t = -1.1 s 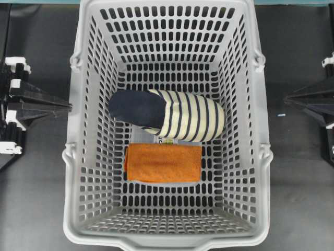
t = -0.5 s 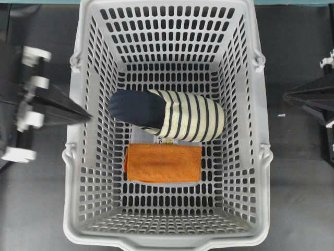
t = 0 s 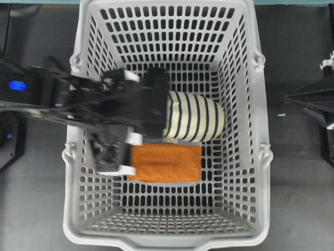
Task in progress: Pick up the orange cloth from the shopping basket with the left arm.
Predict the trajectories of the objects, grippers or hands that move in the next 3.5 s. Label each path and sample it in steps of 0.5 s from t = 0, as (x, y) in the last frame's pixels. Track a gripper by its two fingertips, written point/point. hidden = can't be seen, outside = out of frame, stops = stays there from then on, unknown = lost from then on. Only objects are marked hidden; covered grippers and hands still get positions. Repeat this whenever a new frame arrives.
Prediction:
orange cloth: (163, 163) (163, 163) (163, 163) (162, 164) (164, 151) (160, 139) (157, 140) (157, 141)
robot's left gripper: (158, 131)/(157, 136) (182, 135)/(180, 176) (175, 145)/(173, 183) (171, 157)/(171, 170) (185, 146)/(185, 153) (172, 129)/(171, 138) stops

